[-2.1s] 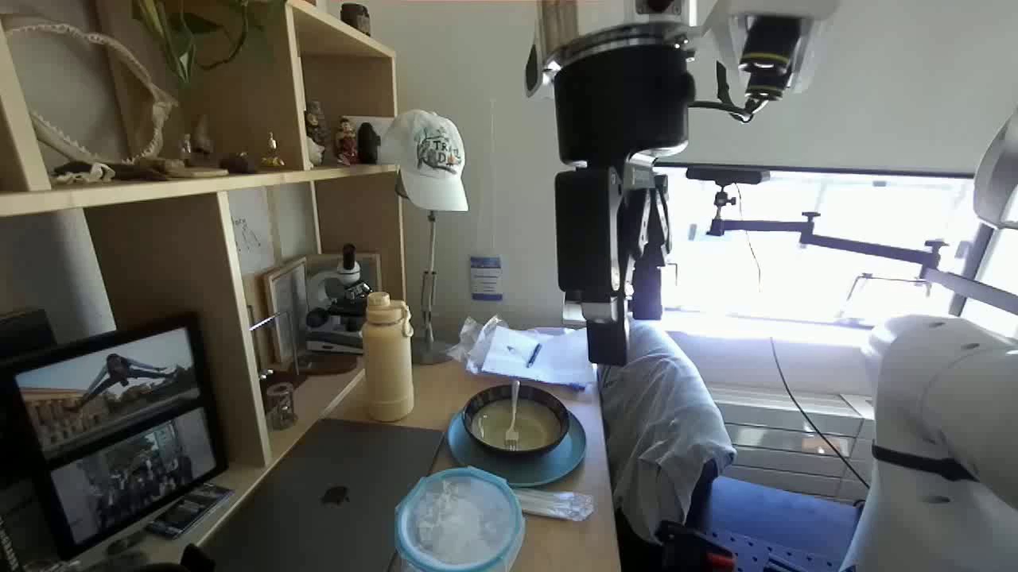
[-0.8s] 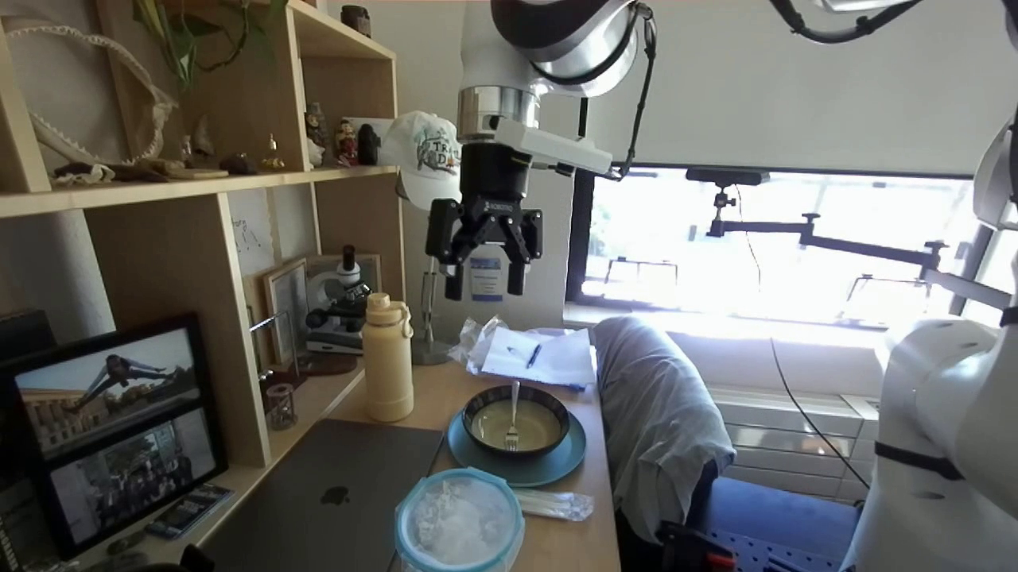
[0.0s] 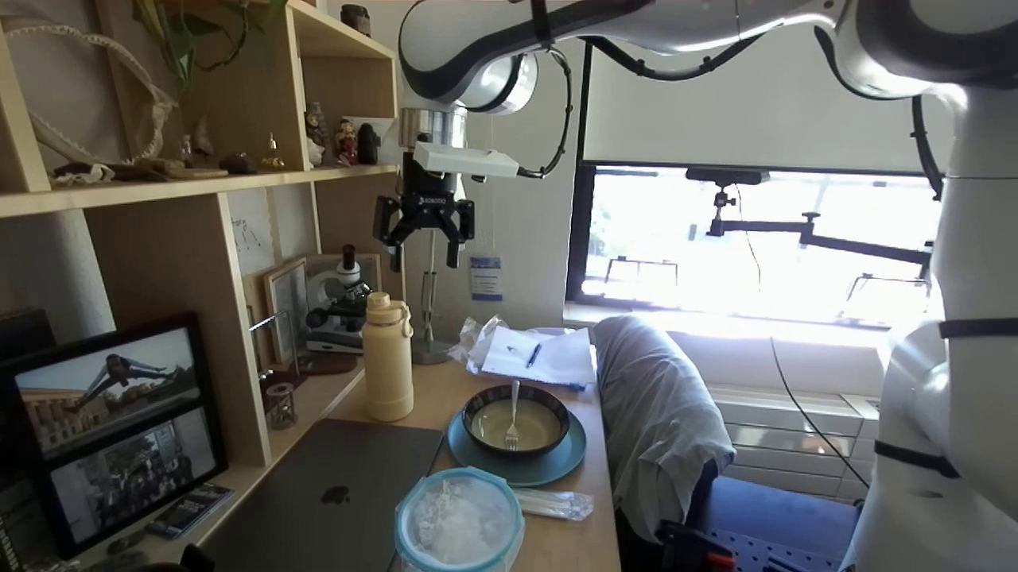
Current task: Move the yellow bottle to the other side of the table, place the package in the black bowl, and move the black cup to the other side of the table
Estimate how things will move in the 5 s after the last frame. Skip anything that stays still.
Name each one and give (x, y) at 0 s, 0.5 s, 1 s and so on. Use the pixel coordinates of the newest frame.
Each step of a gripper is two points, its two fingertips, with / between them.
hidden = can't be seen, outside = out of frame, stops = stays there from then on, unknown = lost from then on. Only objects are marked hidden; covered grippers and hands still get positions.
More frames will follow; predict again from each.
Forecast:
yellow bottle: (388, 359) (388, 359) (388, 359) (388, 359) (388, 359) (388, 359) (389, 359) (390, 359) (402, 356) (408, 350) (399, 347)
gripper: (448, 266)/(396, 269) (438, 266)/(391, 270) (438, 271)/(391, 276) (425, 294)/(381, 302) (413, 294)/(370, 303) (402, 294)/(362, 301) (385, 298)/(364, 302) (389, 299)/(369, 303) (406, 301)/(385, 305) (407, 286)/(387, 290) (393, 278)/(372, 283)

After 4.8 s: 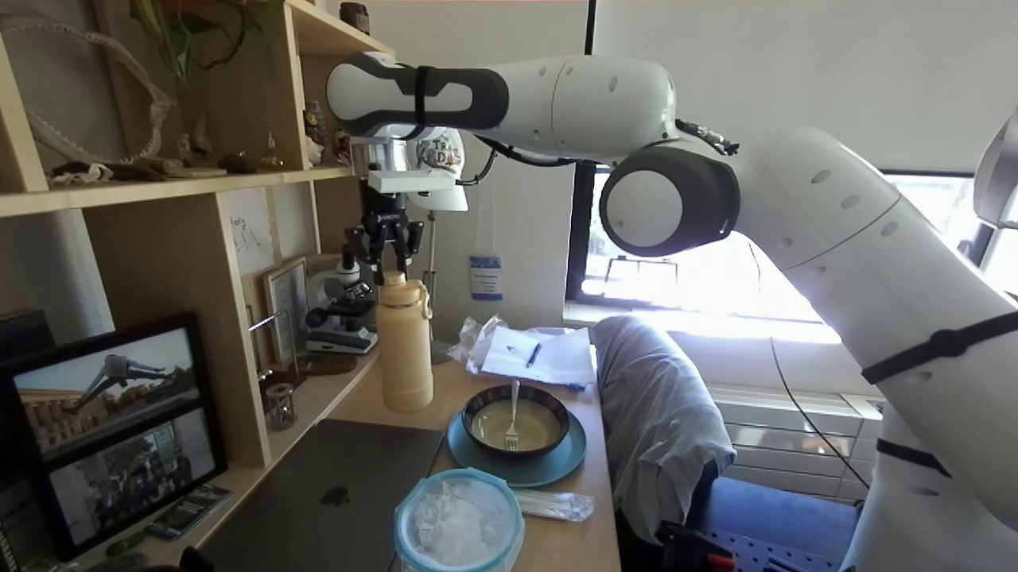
yellow bottle: (404, 343) (391, 351) (385, 353) (377, 378) (377, 427) (380, 472) (367, 508) (352, 543) (363, 558) (387, 562) (387, 566)
gripper: (400, 279)/(379, 283) (384, 278)/(364, 283) (376, 270)/(357, 274) (363, 279)/(348, 283) (352, 320)/(340, 326) (344, 356)/(336, 365) (336, 394)/(329, 407) (310, 438)/(302, 457) (322, 465)/(318, 488) (348, 479)/(350, 506) (345, 497)/(347, 527)

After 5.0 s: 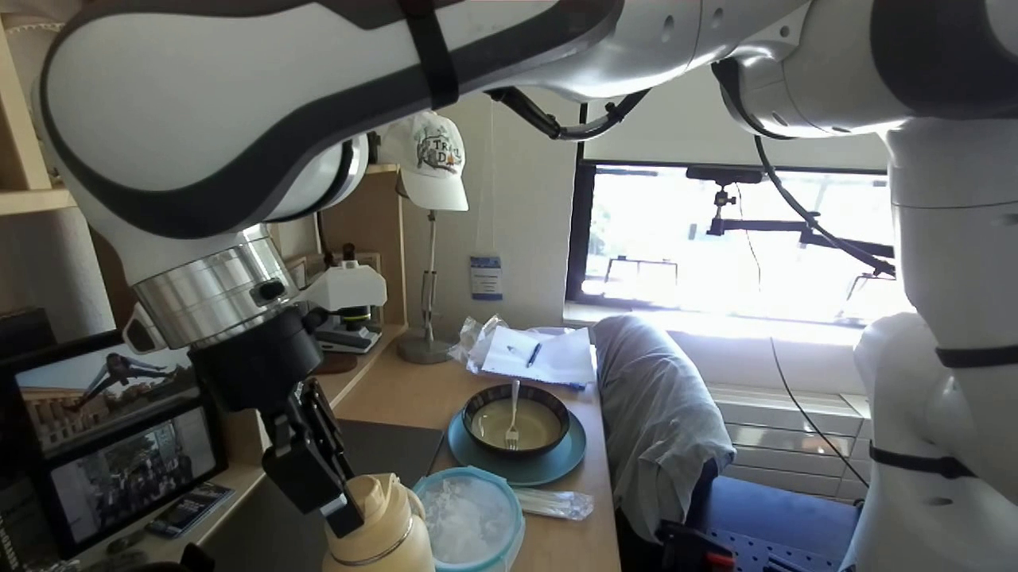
yellow bottle: (387, 566) (404, 566) (406, 569) (422, 564) (418, 565) (412, 566) stops
gripper: (345, 497)/(347, 527) (335, 471)/(338, 530) (333, 457)/(332, 513) (363, 369)/(341, 400) (427, 357)/(398, 374) (470, 387)/(435, 401) (501, 434)/(458, 454) (559, 455)/(516, 478) (582, 467)/(542, 493) (573, 471)/(537, 499) (564, 490)/(528, 520)

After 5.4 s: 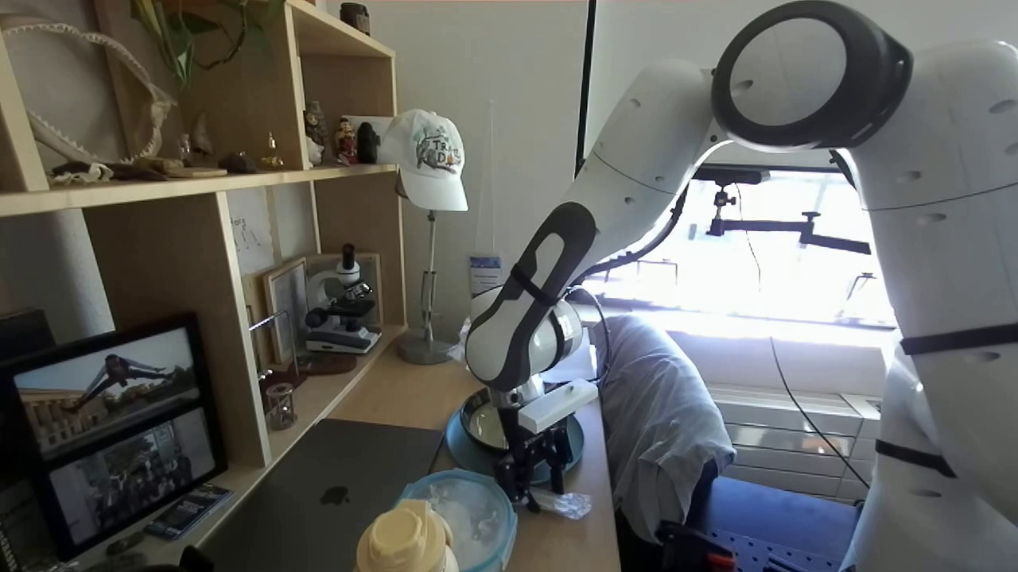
white plastic-wrapped package: (538, 499) (521, 485) (500, 462) (480, 423) (481, 396) (499, 393) (511, 401) (521, 409) (522, 429) stops
gripper: (558, 494)/(535, 513) (540, 499)/(533, 505) (520, 478)/(513, 483) (490, 438)/(483, 442) (493, 405)/(487, 408) (504, 406)/(497, 408) (518, 417)/(511, 419) (532, 423)/(523, 424) (545, 423)/(518, 427) (546, 414)/(498, 423) (514, 406)/(465, 417)

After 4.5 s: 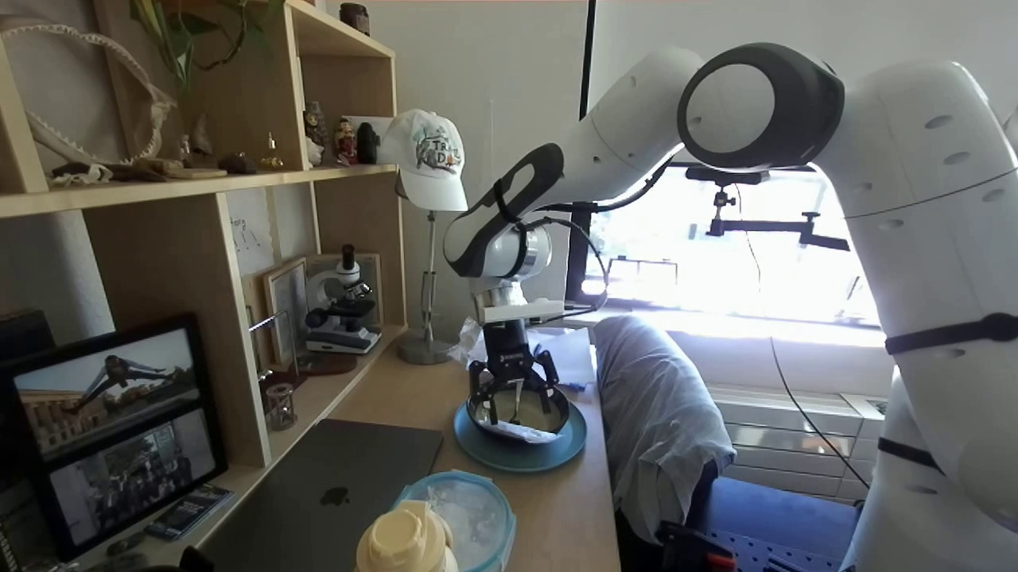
black cup with handle: (167, 569) (167, 569) (167, 569) (167, 569) (167, 569) (167, 569) (167, 569) (167, 569) (173, 563) (207, 518) (295, 431)
gripper: (545, 413)/(497, 423) (511, 406)/(462, 417) (478, 415)/(427, 430) (437, 414)/(387, 438) (374, 427)/(324, 466) (282, 456)/(221, 504) (227, 529)/outside (208, 564)/outside outside (230, 476)/(225, 479) (321, 388)/(317, 390)

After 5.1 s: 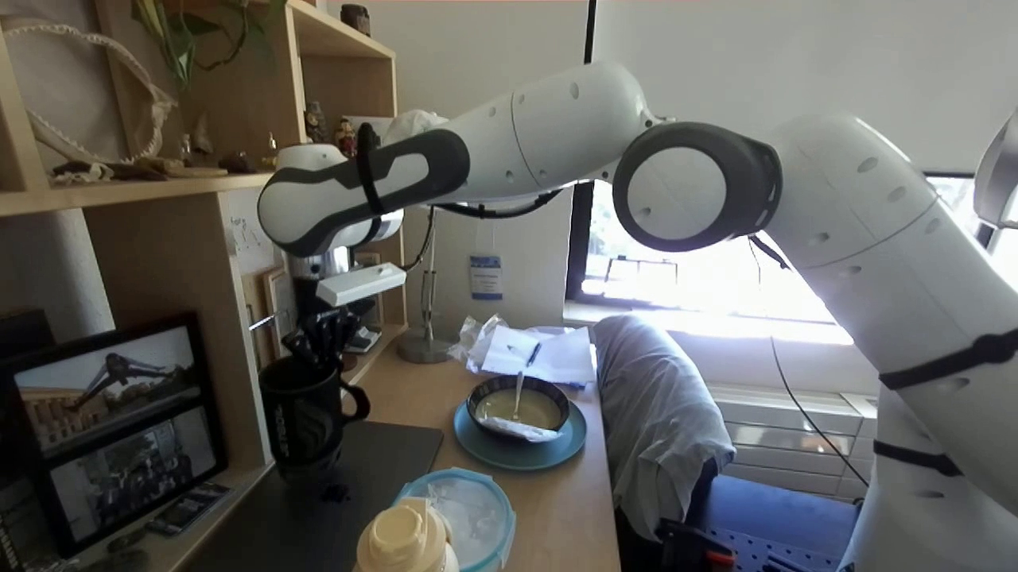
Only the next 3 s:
black cup with handle: (307, 419) (355, 373) (391, 362) (402, 368) stops
gripper: (329, 379)/(325, 381) (376, 339)/(372, 340) (415, 332)/(411, 333) (424, 343)/(421, 343) (435, 340)/(409, 344) (432, 321)/(389, 327) (419, 284)/(374, 288)

